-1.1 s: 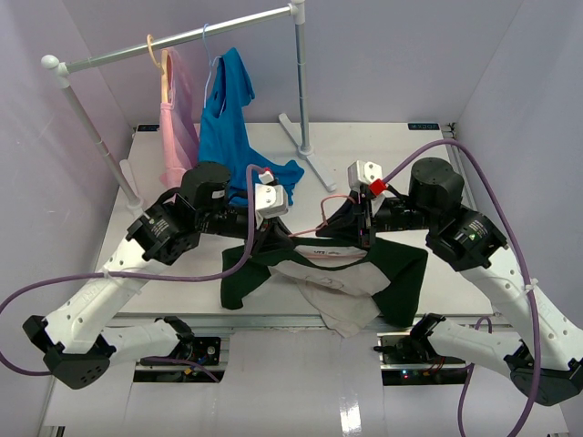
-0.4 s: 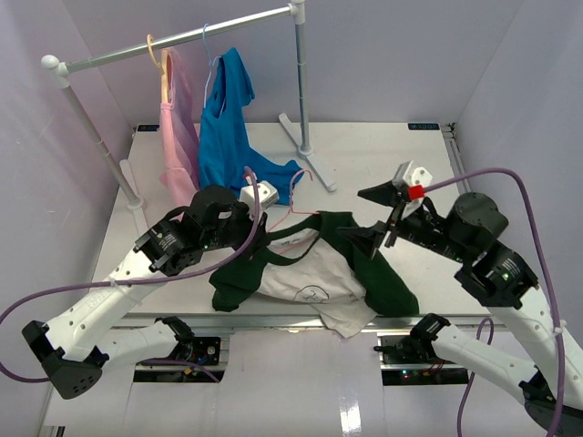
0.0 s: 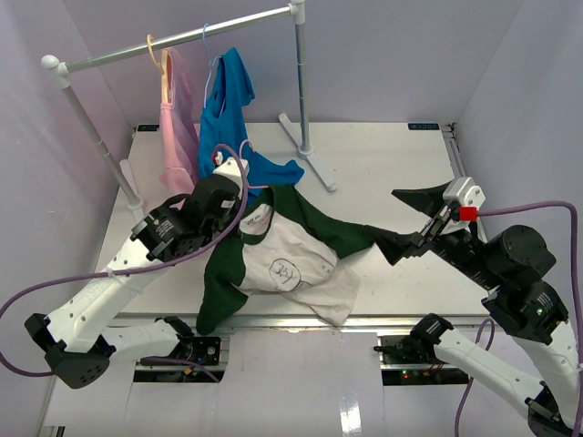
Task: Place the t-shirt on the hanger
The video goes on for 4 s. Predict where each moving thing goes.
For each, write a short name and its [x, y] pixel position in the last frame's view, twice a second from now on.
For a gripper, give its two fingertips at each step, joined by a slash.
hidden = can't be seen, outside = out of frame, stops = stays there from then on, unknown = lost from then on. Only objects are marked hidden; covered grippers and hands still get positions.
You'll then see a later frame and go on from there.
green and white t-shirt: [282, 258] [283, 224] [281, 203] [279, 190] [276, 181] [275, 177] [274, 177] [273, 175] [273, 171]
pink wire hanger: [251, 192] [258, 138] [255, 104] [256, 81] [255, 62] [256, 60] [256, 64] stops
robot's left gripper: [237, 218]/[238, 219] [249, 155]/[251, 155] [249, 124]/[251, 125] [252, 103]/[253, 103] [249, 88]/[250, 88] [251, 83]/[252, 84] [242, 90]/[276, 94] [254, 122]/[285, 137] [300, 228]/[321, 246]
robot's right gripper: [363, 223]/[390, 191] [371, 229]/[399, 198] [374, 236]/[401, 205] [382, 244]/[410, 214] [388, 249]/[416, 219] [388, 249]/[416, 219] [386, 250]/[414, 220] [367, 235]/[396, 218] [357, 236]/[387, 228]

